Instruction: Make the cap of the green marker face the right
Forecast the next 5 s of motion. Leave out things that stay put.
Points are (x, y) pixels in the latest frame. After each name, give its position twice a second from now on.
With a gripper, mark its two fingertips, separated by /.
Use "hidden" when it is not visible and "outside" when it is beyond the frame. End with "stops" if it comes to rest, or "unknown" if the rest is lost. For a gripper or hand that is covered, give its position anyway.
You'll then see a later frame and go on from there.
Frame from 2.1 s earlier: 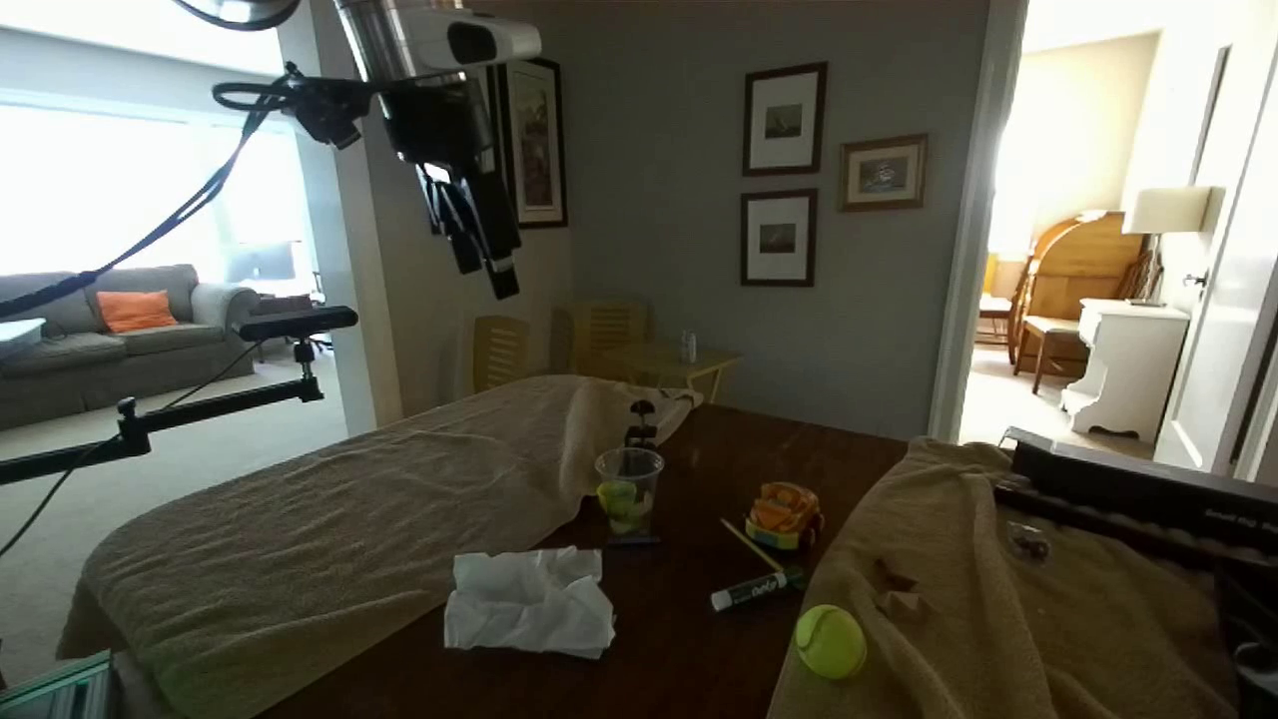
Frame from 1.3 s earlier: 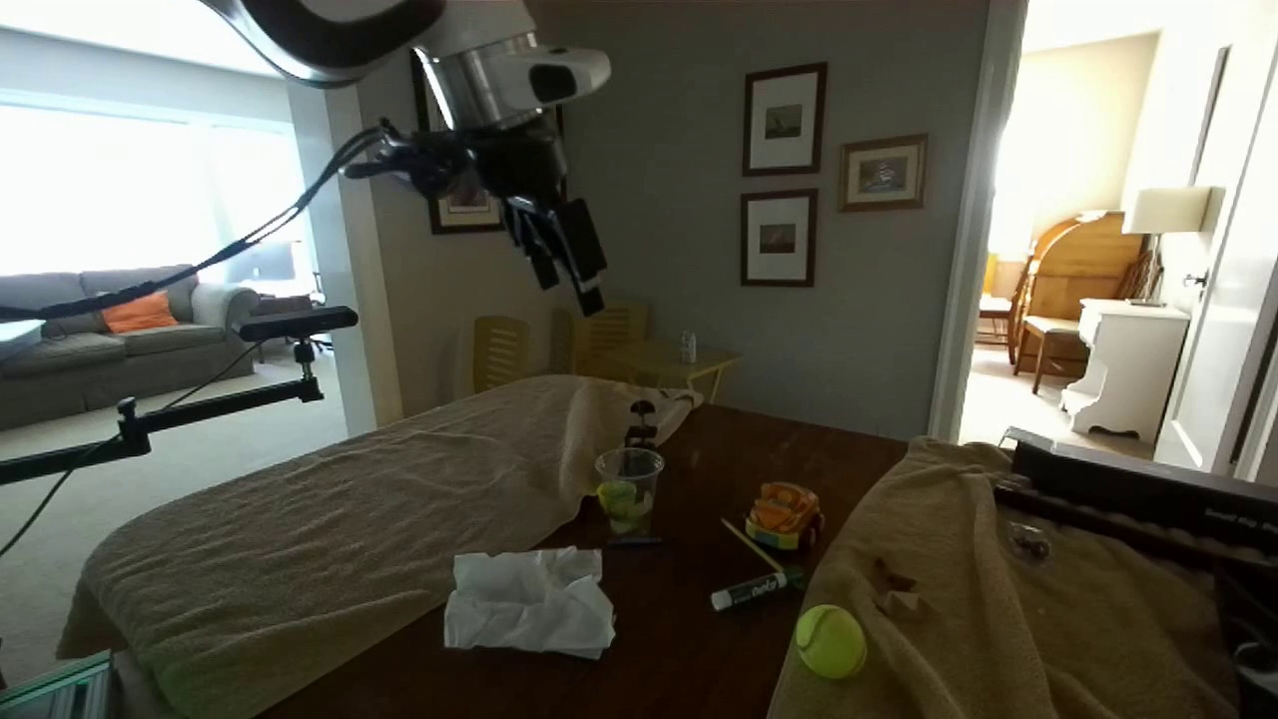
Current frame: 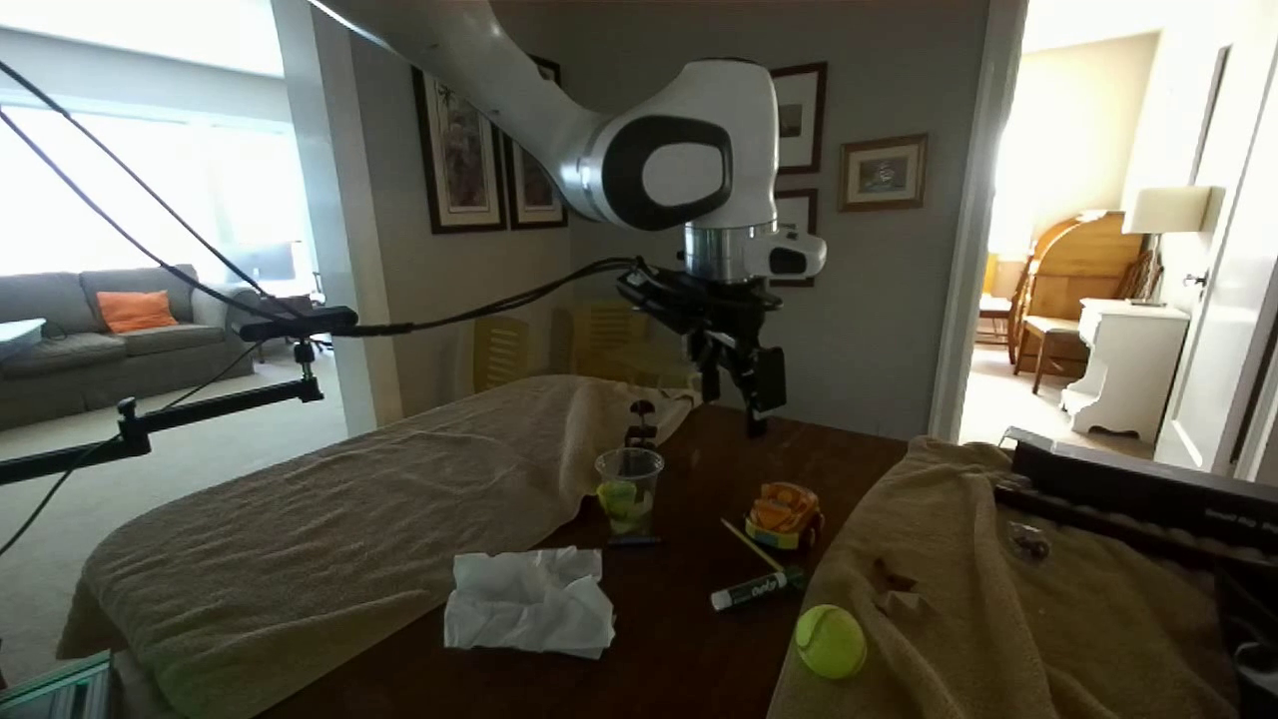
gripper: (757, 436)/(715, 404) (760, 454)/(725, 419) (757, 469)/(743, 429) (737, 485)/(718, 443) (754, 523)/(712, 484) (785, 548)/(734, 510) (785, 554)/(734, 515) (775, 599)/(727, 554) (770, 595)/(724, 553) (771, 597)/(737, 567) (774, 600)/(746, 574)

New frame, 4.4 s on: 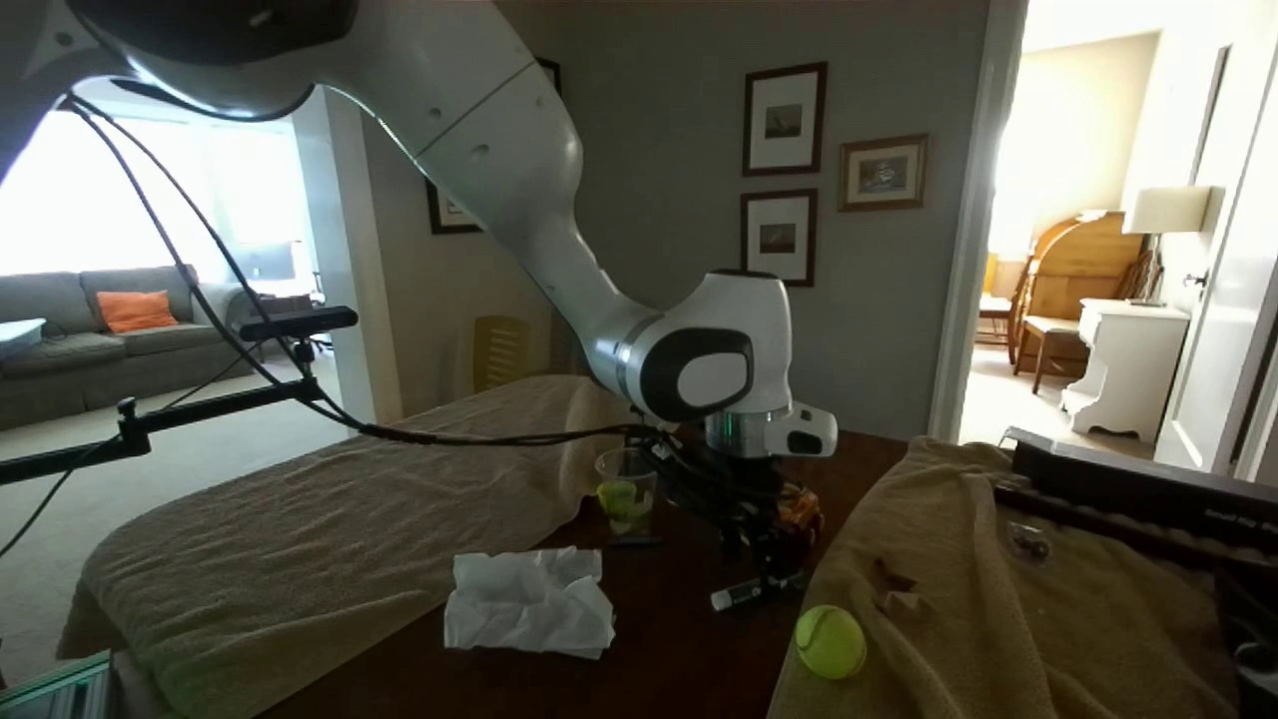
green marker: (757, 589) (757, 589) (757, 589) (752, 588) (725, 579) (701, 574) (697, 573) (727, 579) (733, 599) (738, 616) (743, 631)
gripper: (771, 597)/(735, 564) (774, 599)/(745, 572) (771, 608)/(747, 586) (760, 606)/(750, 596) (715, 596)/(710, 585) (694, 587)/(693, 574) (687, 589)/(688, 576) (720, 590)/(725, 576) (722, 607)/(731, 595) (732, 623)/(744, 614) (731, 626)/(746, 620)

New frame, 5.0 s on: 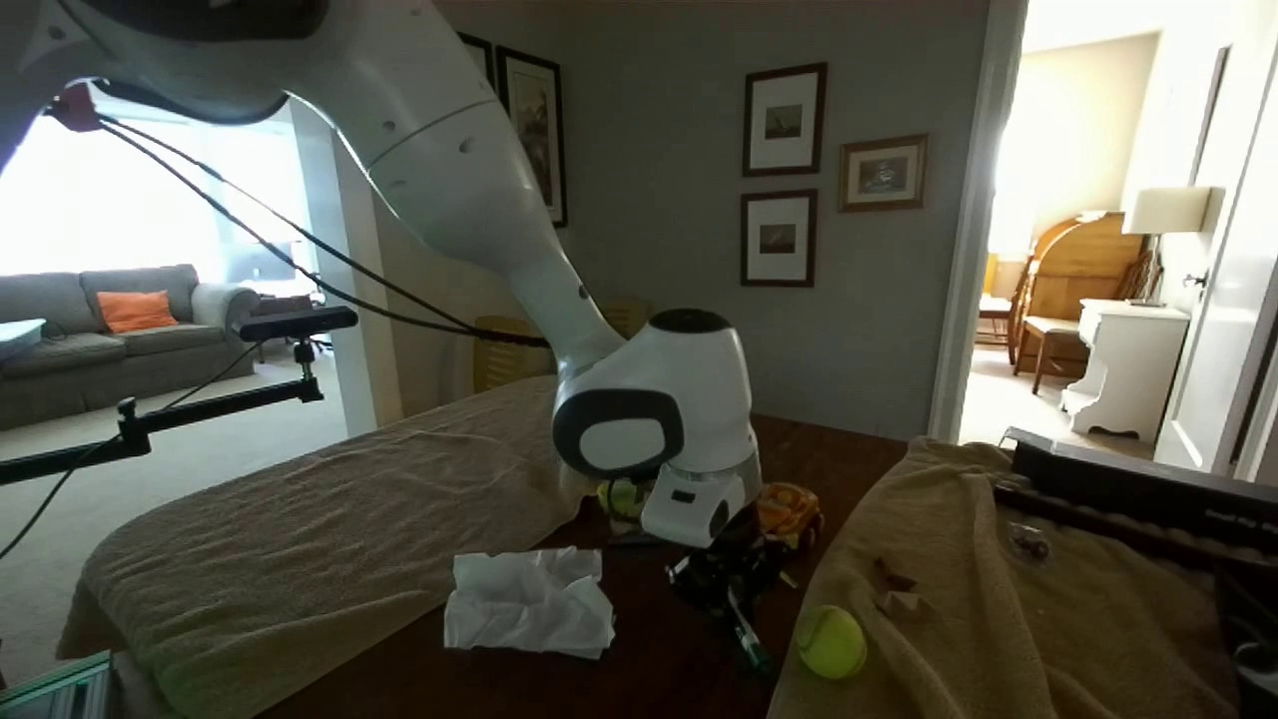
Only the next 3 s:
green marker: (743, 631) (723, 614) (712, 606) stops
gripper: (731, 626)/(746, 620) (714, 610)/(730, 607) (702, 605)/(719, 602) (665, 602)/(720, 590) (617, 561)/(688, 530) (578, 525)/(638, 483) (553, 525)/(603, 478)

